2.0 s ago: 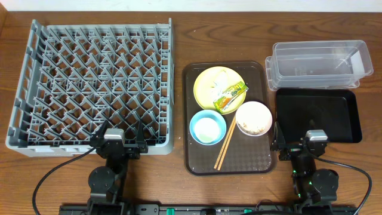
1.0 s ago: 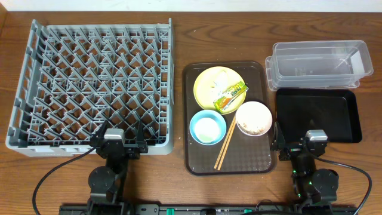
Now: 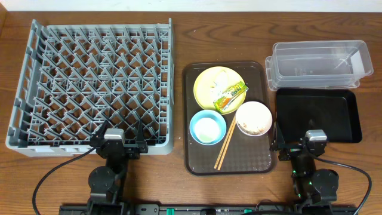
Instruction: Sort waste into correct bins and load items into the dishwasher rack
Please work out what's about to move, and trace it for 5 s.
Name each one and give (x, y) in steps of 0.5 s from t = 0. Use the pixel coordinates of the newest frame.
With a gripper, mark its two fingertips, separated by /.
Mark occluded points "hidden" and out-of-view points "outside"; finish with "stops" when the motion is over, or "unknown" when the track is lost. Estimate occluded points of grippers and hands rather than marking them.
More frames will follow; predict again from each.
crumpled white napkin: (219, 84) (219, 84) (219, 84) (219, 84) (219, 84) (219, 84) (221, 79) (270, 54) (291, 66) (294, 70) (294, 70)
right gripper: (277, 122)/(312, 121) (277, 122)/(313, 120) (278, 106)/(310, 105) (264, 91)/(292, 90) (229, 77)/(238, 91) (218, 81)/(220, 93) (219, 81)/(219, 88) (265, 59)/(267, 62) (283, 60)/(292, 67) (260, 74)/(270, 83) (229, 91)/(238, 101)

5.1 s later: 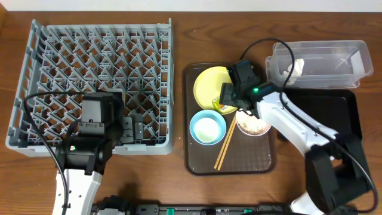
yellow-green snack wrapper: (230, 97) (229, 97) (239, 85) (301, 46) (305, 70) stops
pinkish white bowl: (254, 118) (255, 121) (256, 122) (256, 122) (256, 122) (256, 122) hidden hidden hidden hidden (284, 105)
rice and food scraps: (253, 122) (255, 125) (255, 126) (255, 126) (255, 126) (255, 126) hidden hidden hidden hidden (287, 112)
right gripper: (223, 94)/(232, 104) (224, 96)/(229, 102) (236, 87)/(240, 90) (297, 54)/(301, 57) (287, 58)/(297, 69) (245, 110)/(252, 119) (240, 122)/(248, 129) (238, 128)/(245, 132) (238, 127)/(243, 130) (251, 117)/(255, 120) (272, 102)/(276, 107)

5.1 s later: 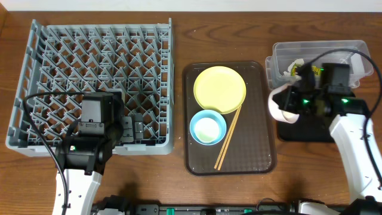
pinkish white bowl: (284, 105) (292, 110) (298, 110) (316, 105) (334, 100) (324, 101) (314, 101) (307, 100) (309, 96) (305, 94) (290, 90)
rice and food scraps: (287, 112) hidden (306, 122) (313, 121) (322, 119) stops
right gripper: (276, 99)/(280, 104) (287, 102)/(290, 105) (299, 101)/(301, 104) (320, 98)/(322, 101) (340, 94)/(342, 97) (330, 93)/(332, 96) (320, 92)/(322, 95) (313, 90)/(315, 93) (315, 87)/(316, 90) (312, 85)/(313, 88) (294, 85)/(295, 88)

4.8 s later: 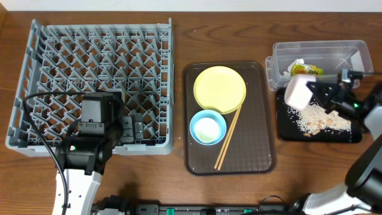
pinkish white bowl: (300, 91) (274, 89) (249, 87) (224, 85) stops
white cup: (207, 130) (207, 130) (207, 130) (207, 130) (207, 130) (206, 131) (212, 106) (212, 95) (211, 89) (210, 84) (207, 82)
left gripper: (101, 124)/(138, 124) (101, 124)/(138, 124) (101, 124)/(138, 124) (101, 124)/(138, 124) (101, 124)/(138, 124) (101, 124)/(138, 124) (104, 124)/(139, 119) (138, 113)/(164, 109) (180, 98)/(193, 98) (214, 87)/(217, 89) (209, 85)/(213, 87)
right gripper: (307, 84)/(308, 87) (275, 88)/(277, 90) (242, 92)/(245, 94) (210, 96)/(214, 98) (216, 111)/(224, 117) (214, 122)/(219, 126) (222, 100)/(225, 103) (223, 89)/(225, 92) (221, 82)/(223, 85) (220, 76)/(221, 80) (221, 77)/(223, 83)

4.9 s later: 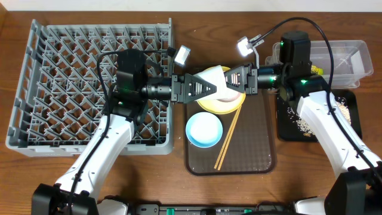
white cup: (211, 83) (190, 76) (125, 90) (108, 113) (110, 116) (113, 119) (117, 124) (119, 126) (119, 127) (120, 129) (120, 131)
left gripper: (213, 87)/(217, 89) (192, 78)/(196, 81) (127, 90)/(135, 96) (111, 110)/(118, 119) (112, 111)/(121, 120) (114, 112)/(123, 121) (117, 118)/(128, 123) (118, 121)/(129, 124) (116, 124)/(130, 124) (114, 128)/(130, 123) (112, 131)/(130, 123)
right gripper: (221, 75)/(223, 83) (220, 82)/(222, 84) (240, 99)/(242, 102) (252, 100)/(255, 104) (251, 101)/(254, 105) stops

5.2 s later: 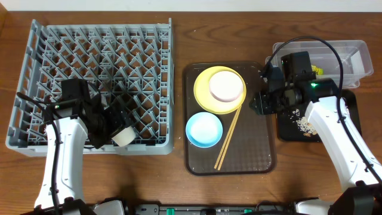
white cup: (120, 131) (119, 127) (118, 122) (118, 120) (116, 119) (111, 120) (102, 123) (101, 122) hidden (100, 122) (100, 122)
left gripper: (111, 133)/(130, 122) (113, 128)/(126, 117) (115, 123)/(123, 112) (115, 119)/(121, 113) (115, 116)/(121, 116) (112, 116)/(119, 119) (106, 118)/(114, 122) (119, 114)/(127, 120) (159, 108)/(166, 122) (200, 113)/(206, 133) (215, 127)/(223, 142)
right gripper: (250, 103)/(253, 107) (250, 103)/(253, 107) (250, 103)/(253, 107) (250, 103)/(253, 107) (251, 103)/(254, 107) (251, 103)/(254, 107) (251, 103)/(254, 107) (251, 103)/(254, 107) (259, 104)/(262, 108) (276, 105)/(279, 109) (284, 106)/(286, 109)

